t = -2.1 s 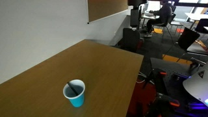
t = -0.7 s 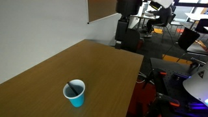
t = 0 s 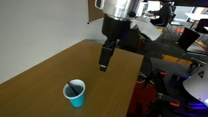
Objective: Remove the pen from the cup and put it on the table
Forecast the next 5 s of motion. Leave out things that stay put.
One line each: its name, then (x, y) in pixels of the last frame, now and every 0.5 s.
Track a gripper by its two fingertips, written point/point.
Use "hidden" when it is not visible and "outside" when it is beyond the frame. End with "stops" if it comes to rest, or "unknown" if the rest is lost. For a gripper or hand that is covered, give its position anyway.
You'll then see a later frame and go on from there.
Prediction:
gripper: (107, 57)/(102, 70) (90, 66)/(83, 80) (82, 71)/(73, 85) (82, 69)/(73, 83) (83, 70)/(72, 84) (83, 76)/(72, 91) (79, 85)/(73, 93) (77, 87)/(71, 95) (73, 87)/(67, 94) (72, 84)/(66, 91) (73, 82)/(68, 89)

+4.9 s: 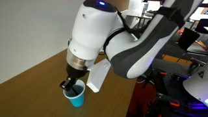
black pen: (74, 91) (74, 91) (74, 91) (74, 91) (73, 91) (73, 91) (72, 91) (72, 89) (72, 80) (71, 70) (72, 62)
gripper: (72, 83)/(67, 89) (74, 83)/(69, 89) (75, 84)/(71, 90) (74, 86)/(70, 91) (72, 88)/(70, 89) (71, 87)/(70, 88) (70, 88)/(69, 90) (70, 84)/(69, 86) (73, 81)/(71, 83) (71, 69)/(70, 71) (70, 55)/(69, 56)

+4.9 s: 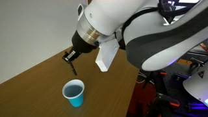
black pen: (71, 64) (76, 58) (80, 53) (84, 50) (83, 54) (83, 57) (86, 57) (85, 58) (86, 61) (89, 61) (91, 60)
gripper: (70, 59)/(68, 60) (75, 45)/(73, 46) (81, 43)/(79, 44) (82, 42)/(81, 43) (76, 50)/(74, 50) (80, 51)/(78, 51) (82, 50)/(81, 51) (81, 54)/(80, 55) (81, 56)/(80, 57) (86, 53)/(85, 54) (89, 53)/(88, 53)

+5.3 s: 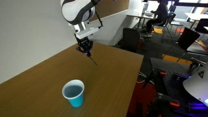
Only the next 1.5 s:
black pen: (93, 60) (94, 65) (93, 69) (93, 70)
gripper: (89, 56)/(88, 56) (91, 61)/(90, 62) (93, 61)/(88, 64) (93, 58)/(84, 63)

